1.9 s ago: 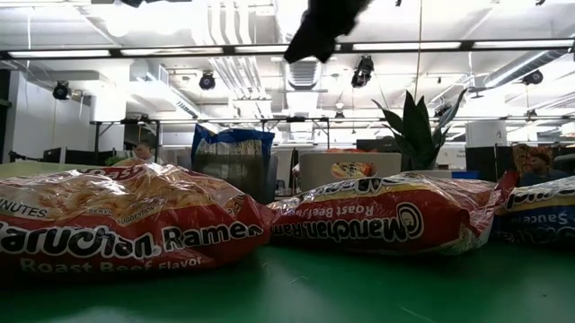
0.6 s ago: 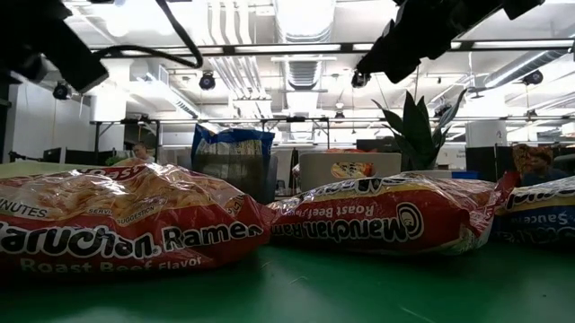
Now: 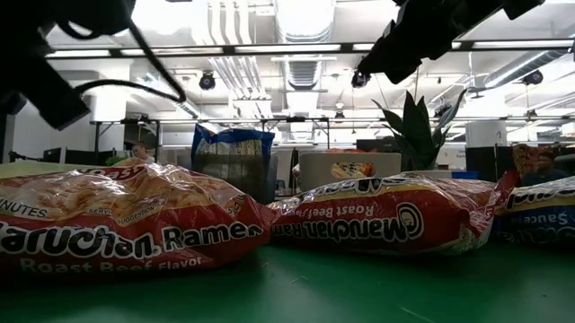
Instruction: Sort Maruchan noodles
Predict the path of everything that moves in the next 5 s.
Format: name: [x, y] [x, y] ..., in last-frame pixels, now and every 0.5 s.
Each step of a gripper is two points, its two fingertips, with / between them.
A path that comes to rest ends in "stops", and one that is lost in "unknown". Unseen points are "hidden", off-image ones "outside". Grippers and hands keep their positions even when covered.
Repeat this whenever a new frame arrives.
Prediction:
orange ramen packet: hidden hidden hidden hidden [76, 190] [138, 193] [199, 196] [212, 191] [210, 194] [208, 196] [206, 192]
robot's left gripper: outside outside outside [197, 135]/[197, 135] [4, 151]/[4, 151] [112, 185]/[112, 185] [183, 154]/[183, 154] [172, 205]/[172, 205] [144, 178]/[144, 178] [123, 181]/[123, 181] [109, 216]/[109, 216]
robot's right gripper: [360, 68]/[360, 68] [364, 73]/[364, 73] [363, 72]/[363, 72] [362, 72]/[362, 72] [362, 81]/[362, 81] [357, 82]/[356, 82] [346, 91]/[346, 92] [307, 94]/[315, 119] [242, 118]/[263, 143] [229, 141]/[257, 166] [231, 146]/[260, 172]

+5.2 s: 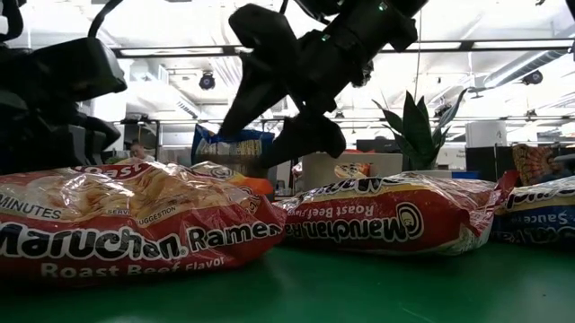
orange ramen packet: [205, 190] [200, 187] [198, 185] [195, 180] [198, 161] [249, 88] [338, 48] [351, 92] [355, 120] [353, 137] [351, 154]
robot's left gripper: [113, 220]/[113, 220] [104, 238]/[104, 238] [107, 240]/[107, 240] [114, 234]/[114, 234] [114, 193]/[114, 193] [166, 32]/[166, 32] outside outside [218, 3]/[218, 3] [220, 14]/[220, 14] [221, 13]/[221, 13]
robot's right gripper: [224, 138]/[254, 166] [219, 129]/[250, 161] [195, 161]/[232, 189] [177, 162]/[200, 180] [200, 143]/[203, 146] [263, 58]/[263, 58] [344, 26]/[344, 26] [361, 69]/[361, 69] [354, 111]/[354, 111] [352, 131]/[352, 131] [354, 142]/[351, 140]

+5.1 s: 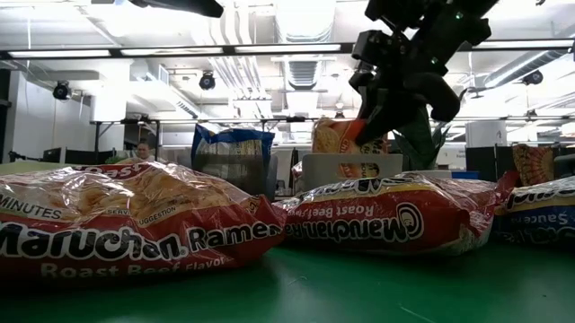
blue ramen packet: hidden hidden hidden hidden hidden hidden hidden [469, 196] [469, 186] [445, 134] [395, 82]
robot's left gripper: [221, 12]/[221, 12] [222, 12]/[222, 12] [222, 11]/[222, 11] [224, 11]/[224, 11] [225, 11]/[225, 11] [226, 10]/[226, 10] [231, 15]/[231, 15] [237, 25]/[237, 25] [242, 19]/[242, 19] [249, 17]/[249, 17] [262, 8]/[262, 8]
robot's right gripper: [355, 142]/[350, 140] [338, 119]/[332, 119] [331, 152]/[328, 152] [339, 115]/[336, 117] [420, 104]/[417, 107] [457, 145]/[463, 148] [478, 186]/[494, 183] [486, 221]/[499, 212] [490, 203]/[490, 203] [451, 126]/[452, 126] [390, 6]/[390, 7]

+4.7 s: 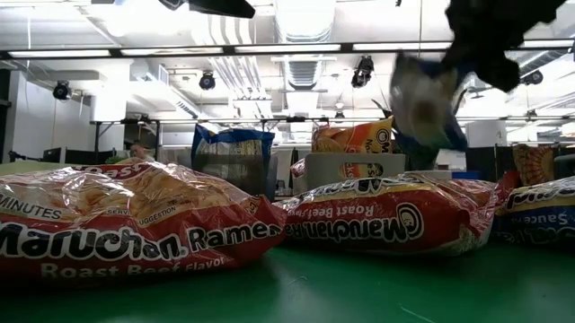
blue ramen packet: [429, 103] [372, 69] [314, 34] [303, 40] [301, 39] [296, 41] [290, 39] [283, 38] [287, 48] [287, 53] [287, 56]
robot's left gripper: [252, 14]/[252, 14] [271, 15]/[271, 14] [280, 17]/[294, 11] [274, 46]/[300, 49] [280, 57]/[297, 57] [288, 55]/[289, 55] [291, 30]/[292, 30] [262, 49]/[262, 49] [258, 52]/[258, 50] [259, 53]/[259, 52] [262, 60]/[262, 58]
robot's right gripper: [431, 81]/[431, 81] outside [324, 7]/[324, 8] [311, 14]/[311, 15] [309, 20]/[309, 21] [308, 26]/[312, 38] outside/[343, 18] outside outside [292, 7]/[281, 15] [286, 20]/[284, 22]

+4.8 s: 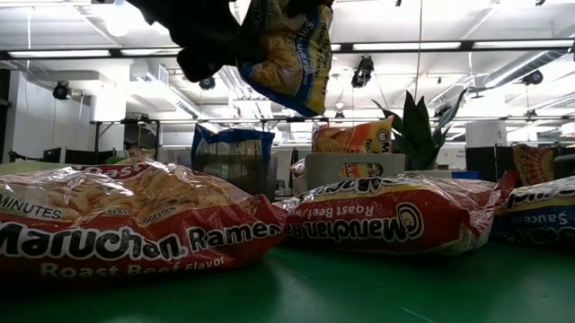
blue ramen packet: [287, 57] [289, 54] [275, 58] [257, 80] [244, 123] [240, 151] [238, 165] [238, 170] hidden hidden hidden
robot's left gripper: [261, 62]/[261, 60] [263, 57]/[263, 55] [242, 69]/[242, 61] [215, 28]/[218, 26] [200, 13]/[204, 12] [185, 5]/[189, 3] stops
robot's right gripper: [287, 15]/[280, 22] [284, 14]/[284, 14] [279, 28]/[279, 28] [255, 47]/[255, 47] [240, 99]/[240, 99] [239, 119]/[239, 119] [237, 142]/[237, 142] [242, 139]/[248, 139] [238, 145]/[240, 145] [230, 173]/[230, 173] [232, 160]/[232, 160]

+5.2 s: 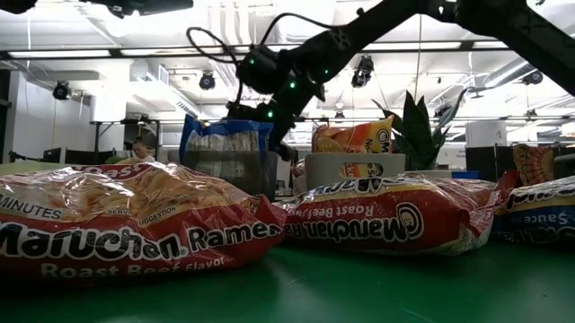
red roast beef ramen packet: [134, 224] [134, 224] [134, 224] [134, 224] [134, 224] [134, 224] [134, 224] [134, 224] [133, 224] [120, 224] [110, 212]
robot's left gripper: [188, 6]/[192, 4] [188, 5]/[192, 4] [188, 5]/[192, 4] [195, 3]/outside [224, 0]/outside [134, 113]/[111, 93] [175, 105]/[161, 79] [214, 128]/[203, 92] [215, 193]/[212, 161] [207, 214]/[203, 188] [200, 196]/[200, 195]
robot's right gripper: [234, 180]/[234, 180] [231, 154]/[231, 154] [234, 175]/[234, 175] [258, 77]/[258, 77] [330, 64]/[330, 64] [356, 65]/[356, 65] [381, 13]/[381, 13] [392, 4]/[392, 4] stops

